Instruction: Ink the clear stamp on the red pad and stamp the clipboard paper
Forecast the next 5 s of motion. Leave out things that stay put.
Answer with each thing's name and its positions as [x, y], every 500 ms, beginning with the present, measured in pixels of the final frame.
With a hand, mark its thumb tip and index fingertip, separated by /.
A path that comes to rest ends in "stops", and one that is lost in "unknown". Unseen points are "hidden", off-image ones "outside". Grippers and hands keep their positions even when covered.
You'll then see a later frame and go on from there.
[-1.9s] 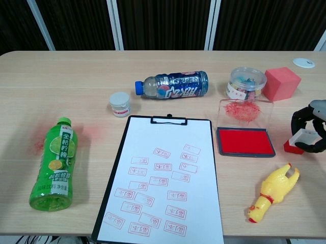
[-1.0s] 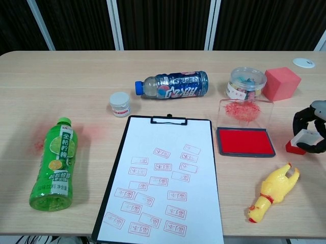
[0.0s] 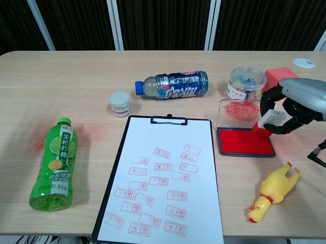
white and red stamp: [269, 123] [246, 134] [239, 137] [239, 137] [239, 137] [240, 136] [241, 135] [241, 135] [241, 136] [242, 136] [240, 131]
black-fingered robot hand: [266, 126]/[265, 116] [243, 137]/[242, 128] [236, 140]/[235, 130] [235, 141]/[235, 131] [236, 141]/[235, 131] [236, 140]/[236, 129] [237, 138]/[237, 128] [238, 139]/[237, 129] [237, 140]/[237, 129] [237, 140]/[238, 129] [237, 134]/[237, 124]

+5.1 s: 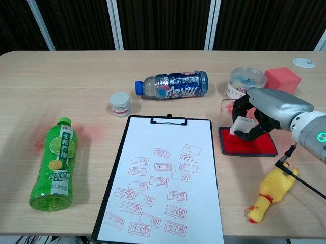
white and red stamp: [240, 130] [219, 121] [191, 126] [190, 130] [191, 132] [191, 133] [192, 133] stops
black-fingered robot hand: [236, 133]/[236, 123] [215, 125]/[215, 115] [187, 130]/[187, 119] [185, 134]/[186, 122] [186, 136]/[187, 124] [186, 137]/[187, 125] [186, 136]/[187, 125] [189, 137]/[190, 124] stops

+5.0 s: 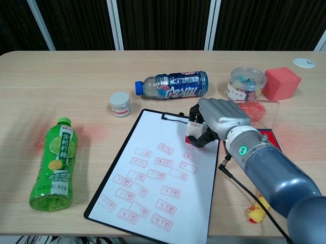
white and red stamp: [194, 133] [194, 133] [194, 134] [188, 128] [195, 102] [247, 98] [287, 112] [301, 120] [307, 126] [310, 131] [310, 133]
black-fingered robot hand: [190, 138]/[192, 125] [190, 138]/[192, 125] [190, 138]/[192, 125] [183, 132]/[184, 118] [190, 105]/[192, 90] [241, 101]/[243, 86] [281, 114]/[283, 102] [295, 121]/[299, 108] [300, 127]/[304, 114] [303, 131]/[307, 118] [304, 135]/[310, 122]

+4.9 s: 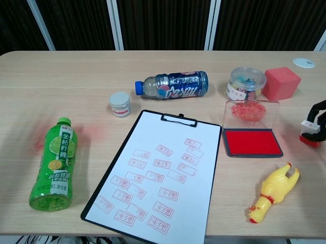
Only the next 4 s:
white and red stamp: [310, 133] [311, 133] [308, 135] [307, 136] [306, 138] stops
black-fingered robot hand: [304, 135]/[310, 121] [305, 135]/[312, 123] [303, 136]/[312, 125] [303, 138]/[314, 126] [302, 139]/[317, 127] [302, 139]/[313, 127] [300, 140]/[308, 121] [292, 140]/[299, 99] outside

